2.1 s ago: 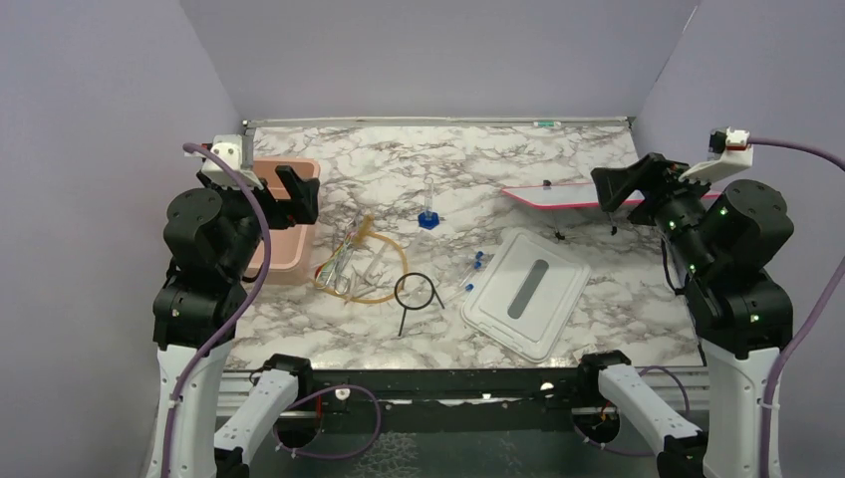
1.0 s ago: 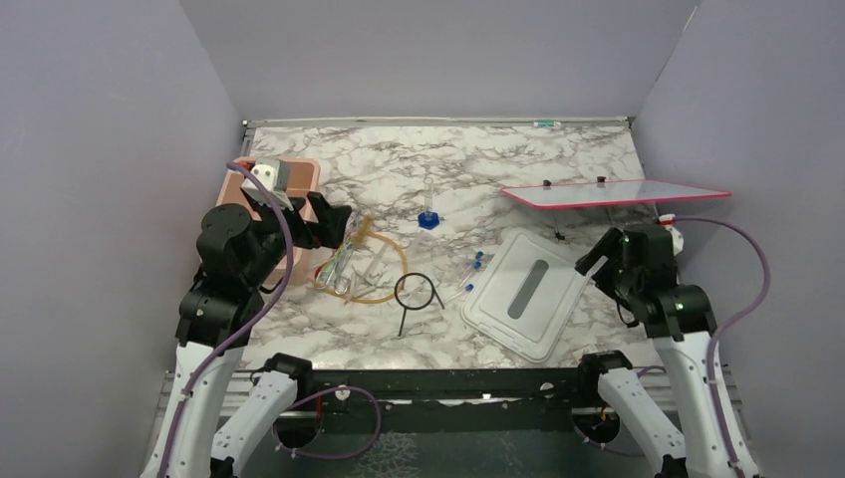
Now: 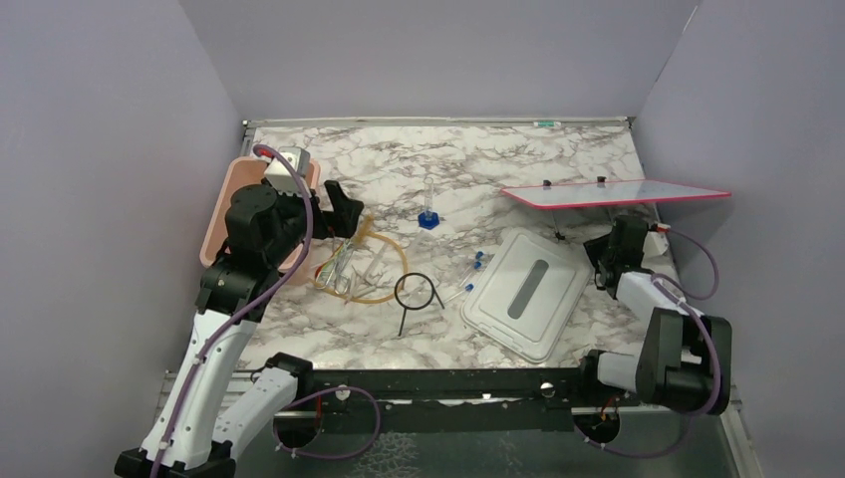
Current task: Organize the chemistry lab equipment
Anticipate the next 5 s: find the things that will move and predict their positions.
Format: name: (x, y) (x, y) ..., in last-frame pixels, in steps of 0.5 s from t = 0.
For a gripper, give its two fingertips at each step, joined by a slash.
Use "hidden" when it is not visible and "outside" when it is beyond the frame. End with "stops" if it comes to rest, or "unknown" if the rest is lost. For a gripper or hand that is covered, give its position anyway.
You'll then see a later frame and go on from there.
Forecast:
red-framed whiteboard on stand: (615, 195) (614, 191) (611, 169) (611, 160) stops
black wire ring tripod: (417, 297) (417, 297) (417, 297) (417, 297) (417, 297) (417, 297) (419, 297) (422, 287) (390, 241) (310, 176) (258, 183)
robot's left gripper: (322, 198)/(362, 202) (327, 199)/(366, 202) (329, 200)/(367, 201) (335, 204)/(372, 203) (354, 209)/(386, 208) (383, 243)/(403, 246) (400, 280)/(418, 286) (412, 279)/(414, 280) (409, 227)/(412, 228) (285, 168)/(288, 168) (247, 187)/(249, 185)
robot's right gripper: (589, 243)/(593, 251) (579, 225)/(583, 234) (574, 201)/(577, 209) (570, 203)/(574, 212) (546, 197)/(558, 207) (493, 231)/(511, 236) (491, 237)/(508, 242) (494, 239)/(511, 244) (497, 240)/(515, 244) (497, 239)/(514, 242) (493, 245)/(510, 249)

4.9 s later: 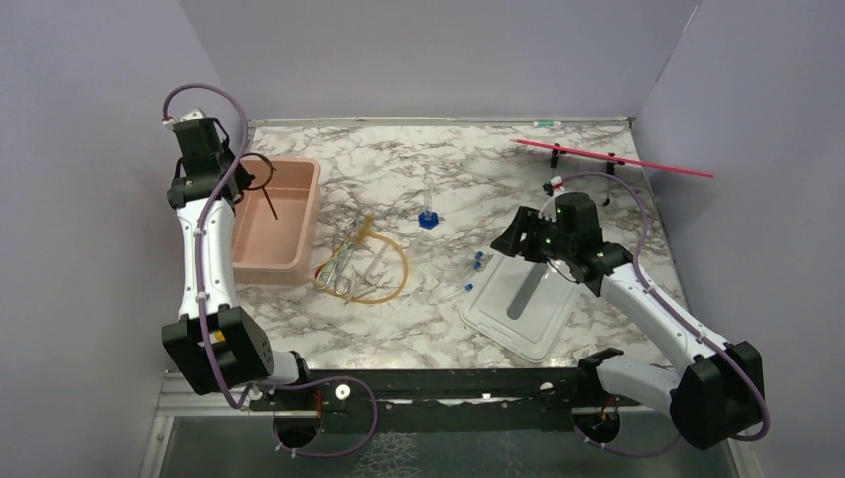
black wire ring tripod: (255, 180) (271, 198) (260, 199) stops
white lid with grey handle: (526, 294) (526, 294) (526, 294) (526, 294) (526, 294) (529, 293) (537, 291) (555, 285) stops
robot's left gripper: (239, 179)/(241, 178) (255, 202)/(257, 201) (244, 209)/(247, 205) (229, 196)/(244, 178) (318, 182)/(341, 176) (344, 217)/(366, 215) (368, 230)/(386, 229) (417, 258)/(432, 262) (447, 282)/(460, 288) (449, 295)/(458, 300) (454, 296)/(456, 297)
robot's right gripper: (493, 244)/(511, 248) (492, 250)/(510, 254) (492, 250)/(510, 254) (499, 249)/(518, 253) (489, 263)/(506, 264) (442, 323)/(460, 319) (451, 305)/(472, 307) (487, 296)/(503, 301) stops

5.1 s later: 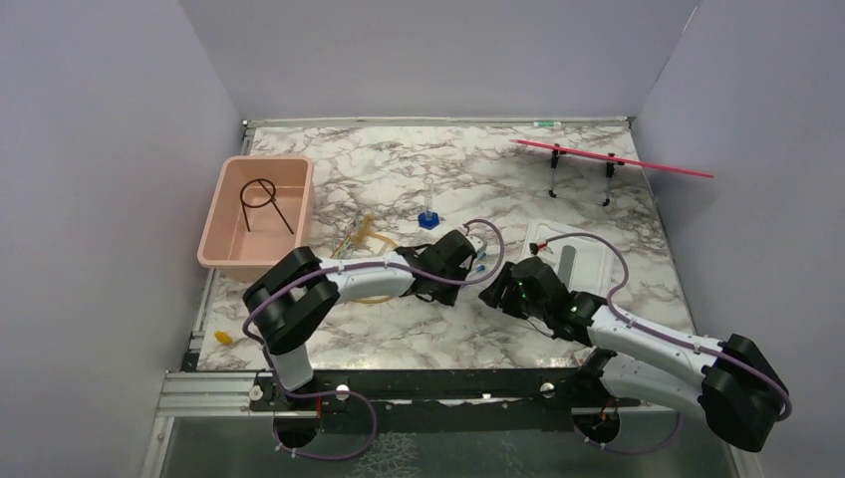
blue-capped test tube: hidden (458, 277) (456, 265) (455, 263) (452, 248) (438, 230) hidden hidden hidden hidden hidden
robot's left gripper: (453, 298)/(454, 299) (453, 285)/(455, 286) (448, 277)/(450, 278) (448, 276)/(449, 277) (432, 258)/(446, 266) (367, 204)/(396, 207) (325, 207)/(358, 203) (322, 209)/(358, 203) (319, 209)/(354, 203) (319, 211)/(355, 204) (327, 220)/(365, 215)
robot's right gripper: (482, 293)/(498, 300) (461, 274)/(476, 282) (454, 258)/(462, 265) (454, 260)/(458, 263) (456, 244)/(459, 245) (440, 214)/(443, 213) (410, 232)/(413, 230) (408, 235)/(411, 233) (409, 243)/(412, 241) (404, 252)/(419, 242) (422, 235)/(444, 229)

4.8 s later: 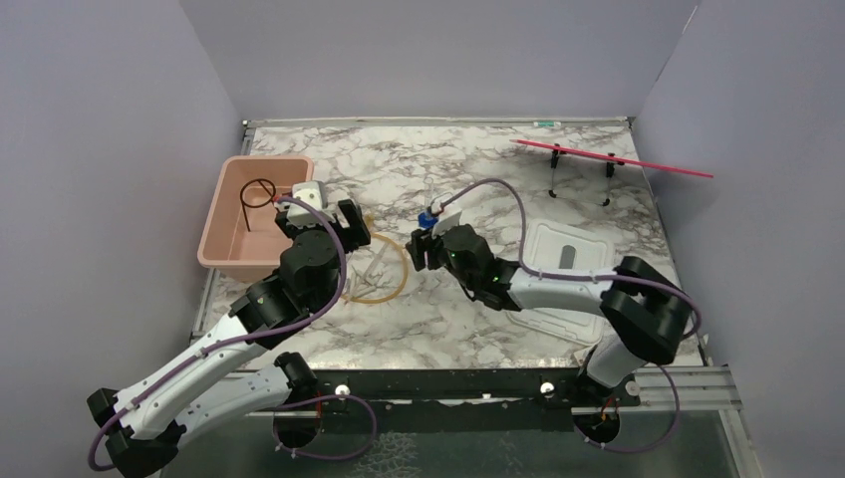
blue-capped test tube: hidden (471, 275) (471, 275) (471, 275) (471, 275) (471, 275) (471, 275) (471, 275) (474, 257) (473, 246) (471, 246)
robot's left gripper: (319, 213)/(357, 206) (359, 230)/(399, 233) (385, 247)/(421, 257) (385, 247)/(422, 256) (385, 247)/(422, 256) (386, 247)/(422, 257) (386, 249)/(422, 258) (386, 249)/(422, 259) (408, 253)/(441, 263) (463, 256)/(476, 259) (472, 257)/(477, 259)
robot's right gripper: (407, 244)/(428, 234) (471, 243)/(487, 246) (479, 261)/(493, 267) (477, 266)/(490, 272) (477, 266)/(487, 271) (476, 266)/(487, 271) (481, 266)/(491, 270) (482, 268)/(489, 271) (485, 251)/(488, 252) (474, 223)/(476, 224) (470, 231)/(472, 231)

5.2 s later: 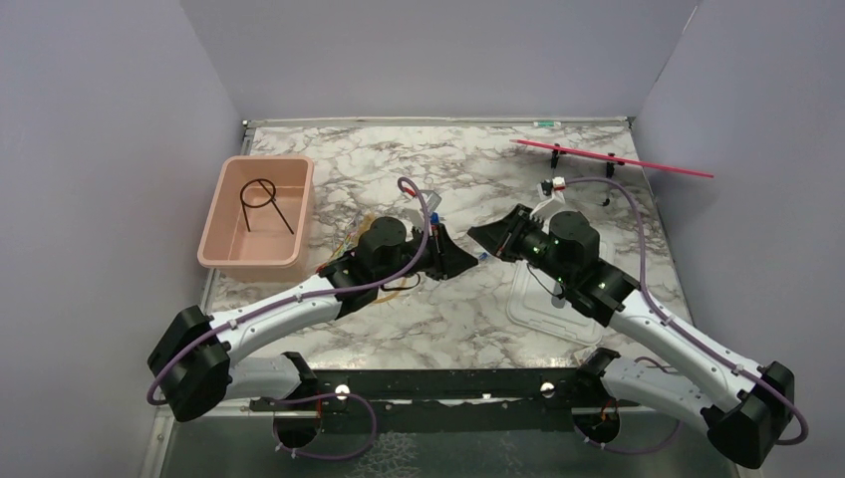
blue-capped test tube: (470, 246) (465, 246) (460, 247) (455, 252) (446, 246) (429, 242) hidden hidden hidden hidden (419, 248)
robot's left gripper: (474, 259)/(477, 260) (463, 262)/(464, 262) (458, 264)/(458, 265) (457, 266)/(457, 267) (414, 236)/(437, 254) (333, 205)/(369, 207) (308, 210)/(344, 207) stops
robot's right gripper: (471, 231)/(473, 231) (470, 226)/(481, 227) (464, 247)/(473, 247) (460, 249)/(463, 249) (455, 233)/(458, 232) (427, 235)/(430, 233) (419, 244)/(422, 242) (418, 247)/(421, 245) (418, 253)/(421, 250) (412, 257)/(428, 246) (429, 234)/(449, 228)

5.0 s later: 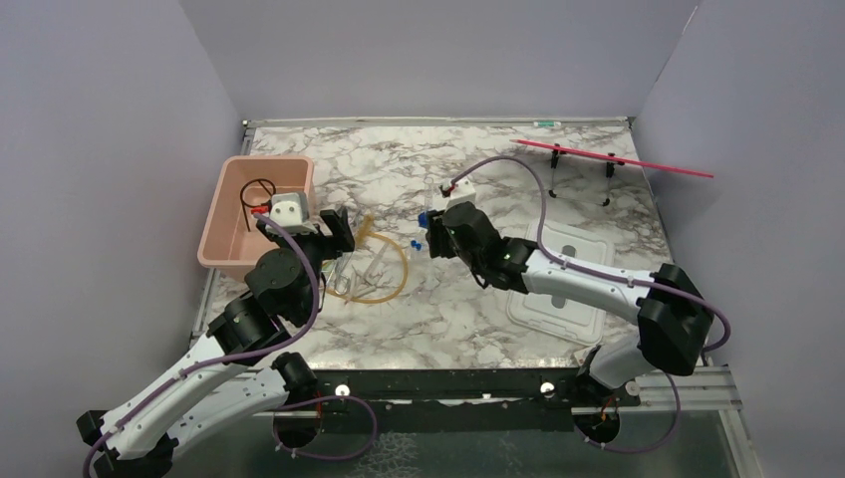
blue-capped test tube: hidden hidden (474, 263) (476, 262) (478, 258) (468, 245) (464, 247) (461, 248) (452, 256) (449, 262) (448, 264)
robot's left gripper: (307, 211)/(343, 208) (317, 211)/(355, 210) (334, 213)/(372, 216) (342, 214)/(379, 218) (383, 227)/(420, 235) (452, 251)/(469, 253) (469, 262)/(474, 263) (465, 261)/(467, 263) (455, 268)/(456, 271) (451, 271)/(452, 274) (428, 249)/(446, 270)
robot's right gripper: (428, 234)/(448, 228) (481, 239)/(499, 243) (485, 255)/(497, 258) (487, 257)/(490, 258) (485, 242)/(488, 243) (468, 227)/(470, 228) (462, 232)/(464, 232) (462, 235)/(470, 234) (454, 246)/(462, 242) (452, 257)/(457, 254) (453, 252)/(455, 251)

